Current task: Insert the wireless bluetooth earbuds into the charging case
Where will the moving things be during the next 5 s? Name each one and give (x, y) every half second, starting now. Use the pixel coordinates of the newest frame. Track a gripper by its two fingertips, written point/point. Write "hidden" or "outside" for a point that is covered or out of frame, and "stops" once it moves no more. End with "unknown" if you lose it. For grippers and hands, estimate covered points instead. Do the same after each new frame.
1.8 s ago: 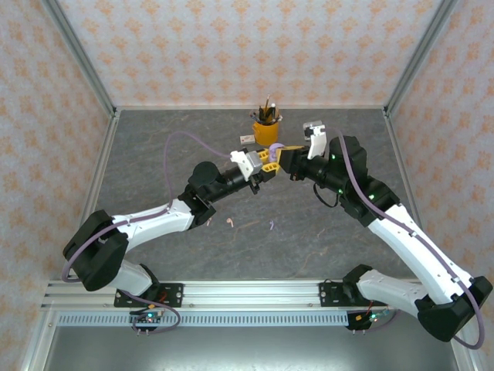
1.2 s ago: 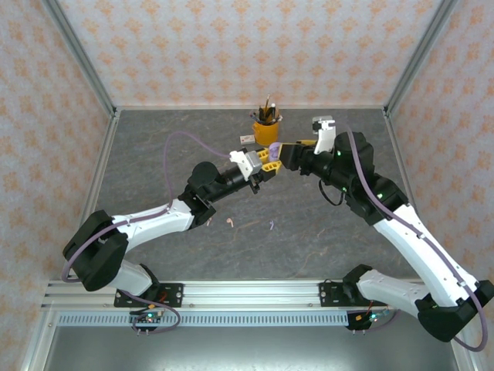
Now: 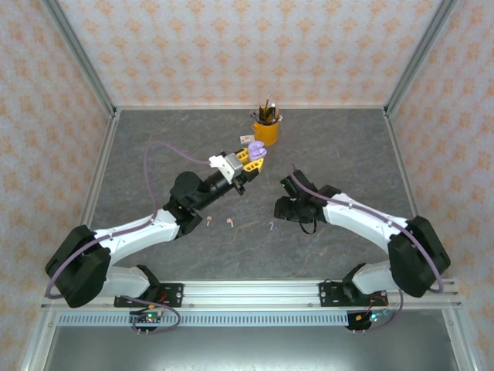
robot's right gripper: (280, 212)/(293, 214) (269, 219)/(281, 219) (271, 219)/(281, 219) (276, 219)/(283, 219) (276, 219)/(283, 220) (278, 221)/(283, 222) (276, 222)/(282, 221) (272, 217)/(283, 217) (272, 219)/(283, 219) stops

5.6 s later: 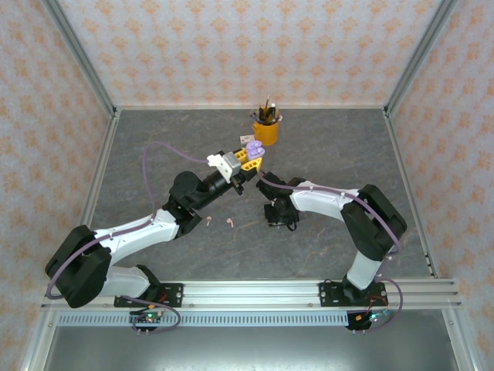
purple charging case: (255, 150) (255, 150) (255, 151) (258, 153) (263, 154) (266, 154) stops
robot's left gripper: (256, 152)/(260, 157) (256, 153)/(260, 157) (256, 153)/(260, 157) (259, 157)/(262, 162) (265, 158)/(268, 163) (268, 156)/(271, 161) stops
robot's right gripper: (274, 222)/(281, 222) (277, 221)/(281, 221) (284, 202)/(287, 202) (300, 161)/(305, 161) (286, 149)/(291, 148) (271, 148)/(275, 147) (267, 149)/(271, 147) (267, 149)/(271, 148) (265, 153)/(269, 152) stops

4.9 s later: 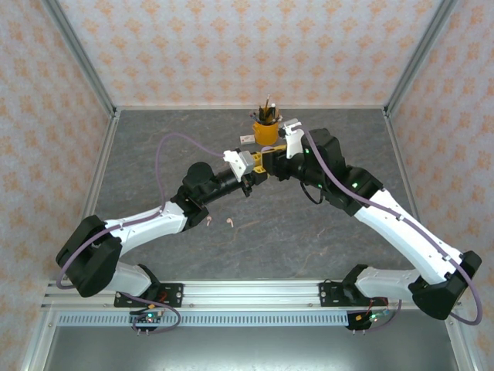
purple charging case: (268, 155) (268, 153) (270, 157) (272, 159) (274, 160) (283, 158) (290, 165) hidden hidden hidden (283, 175)
robot's left gripper: (269, 158)/(272, 163) (269, 156)/(272, 161) (270, 161)/(273, 166) (272, 162)/(274, 167) (274, 161)/(277, 165) (282, 161)/(285, 163) (290, 170)/(293, 170) (284, 175)/(289, 175) (275, 175)/(289, 175) (240, 161)/(266, 160) (198, 160)/(226, 154)
robot's right gripper: (263, 155)/(271, 151) (275, 136)/(288, 133) (269, 125)/(282, 125) (267, 144)/(277, 144) (287, 153)/(297, 153) (312, 168)/(323, 170) (314, 177)/(324, 180) (313, 178)/(324, 182) (313, 178)/(325, 182) (311, 188)/(329, 194) (297, 195)/(314, 200)

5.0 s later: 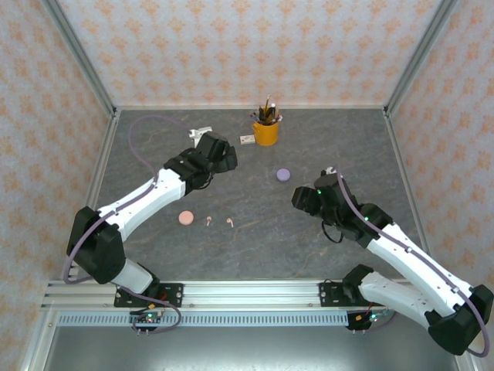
pink charging case: (186, 218) (186, 218) (186, 218) (186, 218) (186, 218) (186, 218) (186, 220) (185, 221) (186, 219) (196, 210) (228, 210)
robot's left gripper: (200, 159)/(228, 154) (165, 184)/(192, 173) (164, 212)/(187, 194) (173, 224)/(188, 201) (179, 228)/(193, 206) (179, 228)/(190, 209) (179, 229)/(188, 214) (179, 228)/(187, 216) (180, 226)/(187, 214) (190, 215)/(197, 203) (215, 204)/(223, 193)
robot's right gripper: (298, 194)/(316, 200) (272, 204)/(289, 207) (263, 205)/(280, 208) (262, 202)/(279, 205) (266, 199)/(284, 202) (268, 199)/(286, 202) (270, 198)/(288, 201) (270, 197)/(288, 200) (274, 195)/(292, 198) (279, 192)/(298, 196) (294, 189)/(313, 193)

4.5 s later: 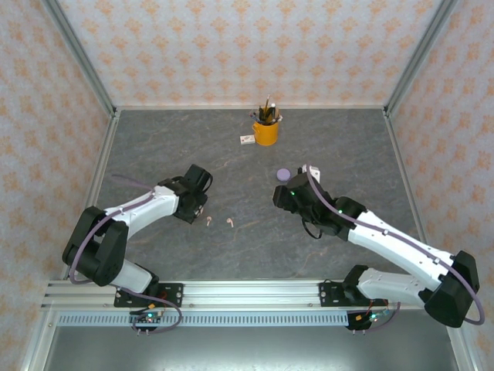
pink charging case: (197, 209) (231, 210) (259, 210) (268, 211) (272, 212) (270, 211) stops
robot's left gripper: (191, 214)/(198, 203) (217, 204)/(225, 193) (256, 214)/(266, 204) (262, 219)/(277, 204) (263, 211)/(283, 193) (224, 176)/(245, 158) (200, 164)/(225, 149) (199, 166)/(224, 152) (202, 164)/(227, 151) (199, 162)/(225, 152) (193, 171)/(219, 161)
robot's right gripper: (280, 192)/(298, 195) (295, 189)/(313, 193) (308, 196)/(327, 201) (315, 202)/(333, 208) (316, 208)/(334, 215) (292, 206)/(312, 215) (264, 197)/(283, 207) (258, 201)/(276, 210) (260, 206)/(278, 212) (261, 209)/(279, 214) (262, 210)/(277, 214)

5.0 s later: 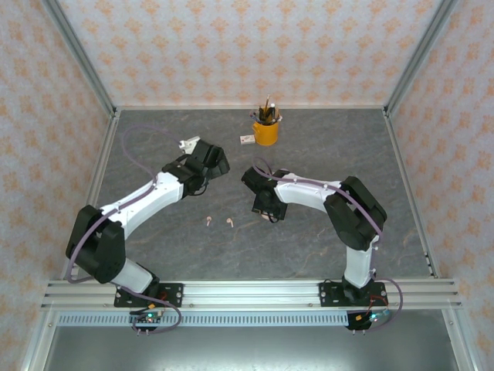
pink charging case: (267, 213) (272, 209) (276, 205) (281, 201) (281, 191) (282, 180) (282, 180) (282, 179) hidden hidden hidden
robot's left gripper: (193, 171)/(219, 161) (181, 175)/(208, 164) (200, 172)/(225, 162) (223, 177)/(242, 169) (236, 180)/(253, 173) (254, 189)/(269, 184) (268, 185)/(279, 182) (273, 183)/(282, 180) (276, 181)/(283, 178) (276, 180)/(283, 177) (278, 177)/(283, 175)
robot's right gripper: (262, 210)/(277, 214) (262, 210)/(275, 214) (265, 206)/(277, 210) (278, 195)/(289, 202) (280, 184)/(290, 192) (279, 173)/(288, 182) (278, 173)/(287, 182) (277, 172)/(286, 181) stops

